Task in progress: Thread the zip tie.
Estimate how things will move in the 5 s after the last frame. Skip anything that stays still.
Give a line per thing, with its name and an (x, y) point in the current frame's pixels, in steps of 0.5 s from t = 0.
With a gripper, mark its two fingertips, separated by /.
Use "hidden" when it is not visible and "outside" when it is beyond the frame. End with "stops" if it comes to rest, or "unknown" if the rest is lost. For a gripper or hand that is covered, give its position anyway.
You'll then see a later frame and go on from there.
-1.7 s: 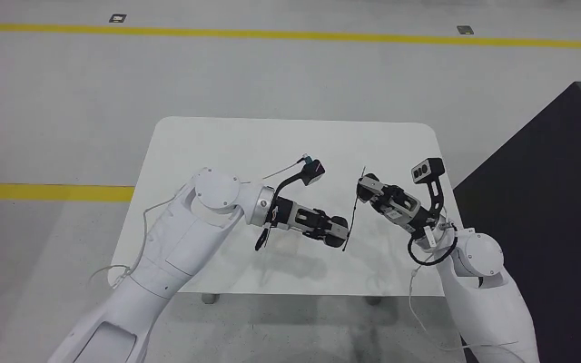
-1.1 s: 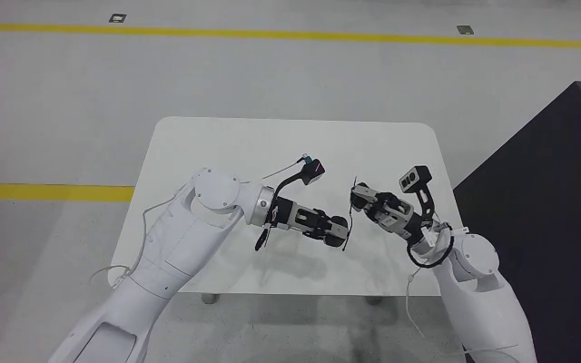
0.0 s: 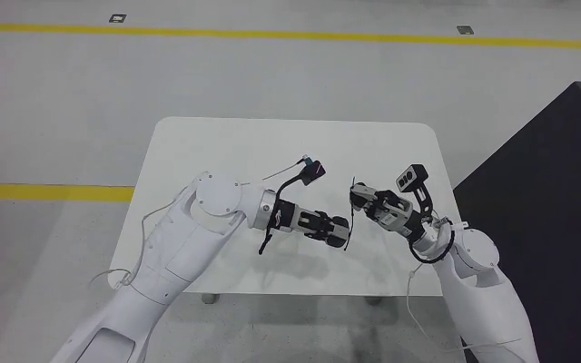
black zip tie: (350, 230) (347, 228) (357, 213) (368, 200) (370, 187) (369, 187) (367, 186) (365, 183) stops
black zip tie: (351, 196) (353, 193) (361, 186) (366, 180) (365, 177) (361, 184) (357, 190) (355, 193) stops
robot's left gripper: (351, 236)/(352, 236) (338, 232)/(357, 231) (333, 224)/(349, 216) (332, 214)/(352, 220) (331, 205)/(350, 222) (331, 199)/(356, 224) (330, 196)/(359, 224) (331, 196)/(360, 225) (334, 199)/(363, 233) (345, 199)/(368, 223) (354, 197)/(372, 215)
robot's right gripper: (350, 187)/(350, 187) (353, 183)/(353, 184) (360, 175)/(360, 175) (364, 169)/(364, 169) (360, 171)/(360, 171) (356, 180)/(355, 181) (355, 181)/(355, 181) (351, 186)/(350, 186) (347, 190)/(347, 191) stops

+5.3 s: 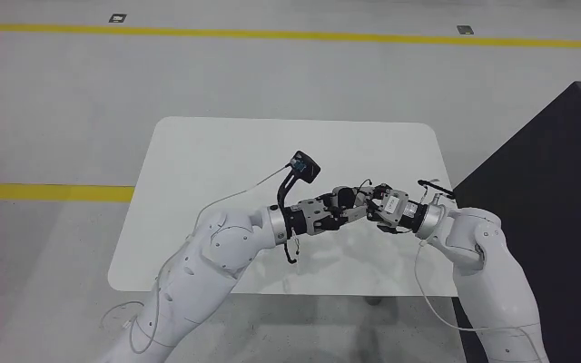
black zip tie: (361, 184) (361, 184) (363, 180) (363, 179) (363, 176) (362, 181) (364, 179) (363, 180) (363, 196) (363, 210) (359, 200)
robot's left gripper: (354, 197)/(369, 212) (355, 195)/(370, 210) (358, 196)/(369, 206) (359, 196)/(367, 203) (362, 201)/(362, 201) (353, 195)/(361, 202) (358, 194)/(365, 199) (361, 195)/(361, 196) (359, 198)/(360, 198) (358, 200)/(358, 200) (355, 200)/(356, 200)
robot's right gripper: (347, 190)/(347, 191) (347, 190)/(347, 191) (347, 190)/(347, 191) (347, 190)/(347, 191) (347, 190)/(347, 191) (347, 190)/(347, 191) (347, 190)/(347, 191) (347, 190)/(347, 191) (352, 185)/(352, 185) (354, 185)/(354, 185) (358, 185)/(358, 186)

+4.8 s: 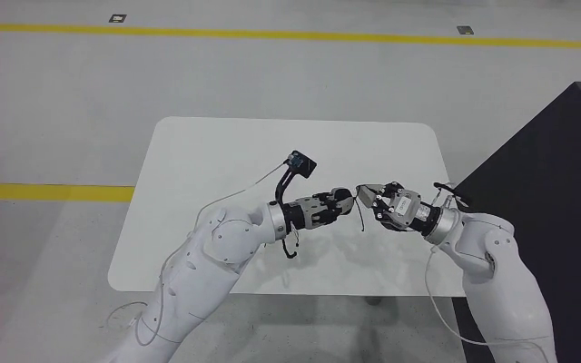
black zip tie: (360, 212) (358, 182) (355, 172) (354, 171) (355, 173) (356, 176) (355, 191) (357, 201) (360, 214) (352, 212) (344, 181)
black zip tie: (355, 194) (350, 199) (348, 199) (347, 199) (348, 201) (349, 203) (351, 200) (356, 196) (355, 197) (354, 191) (335, 213)
robot's right gripper: (355, 186)/(355, 187) (371, 171)/(370, 171) (378, 161)/(359, 192) (358, 175)/(335, 230) (344, 190)/(335, 211) (339, 199)/(335, 208) (345, 194)/(345, 194) (355, 184)/(354, 184) (356, 183)/(355, 183) (363, 181)/(363, 181) (386, 166)/(386, 167)

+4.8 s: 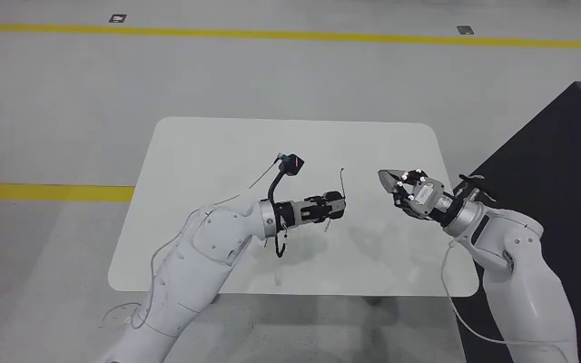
black zip tie: (342, 183) (348, 178) (347, 176) (341, 175) (343, 187) (344, 191) (347, 194) (351, 197) (353, 198) (356, 201) (357, 201)
black zip tie: (333, 217) (338, 208) (338, 207) (332, 209) (332, 221) (333, 224) (335, 224) (338, 225) (340, 225) stops
robot's left gripper: (347, 203)/(347, 203) (346, 200)/(346, 200) (346, 200)/(346, 200) (341, 200)/(341, 200) (340, 210)/(340, 210) (341, 213)/(341, 213) (345, 218)/(345, 217) (346, 220)/(346, 220) stops
robot's right gripper: (378, 171)/(377, 171) (398, 153)/(381, 175) (416, 142)/(375, 194) (385, 163)/(360, 208) (343, 198)/(337, 225) (347, 202)/(343, 222) (340, 207)/(338, 225) (341, 209)/(339, 221) (339, 211)/(337, 224) (338, 215)/(337, 217) (340, 210)/(340, 210)

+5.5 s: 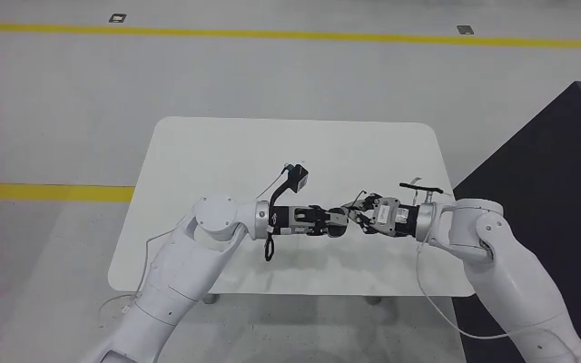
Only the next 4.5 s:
black zip tie: (356, 199) (360, 201) (364, 199) (368, 197) (374, 195) (378, 193) (374, 194) (357, 196) (323, 197) (289, 201)
black zip tie: (343, 222) (348, 218) (349, 216) (350, 213) (360, 213) (365, 213) (360, 213) (345, 215) (317, 216) (287, 221)
robot's left gripper: (350, 222)/(350, 222) (350, 222)/(350, 222) (348, 224)/(348, 224) (347, 222)/(347, 222) (344, 219)/(349, 213) (293, 165)/(277, 141) (263, 147)/(225, 133) (248, 130)/(202, 125) stops
robot's right gripper: (340, 208)/(340, 208) (347, 200)/(347, 201) (351, 196)/(351, 197) (355, 193)/(355, 193) (356, 192)/(356, 192) (362, 185)/(362, 186) (362, 185)/(362, 186) (344, 177)/(344, 178) (320, 174)/(320, 175) (284, 192)/(284, 192)

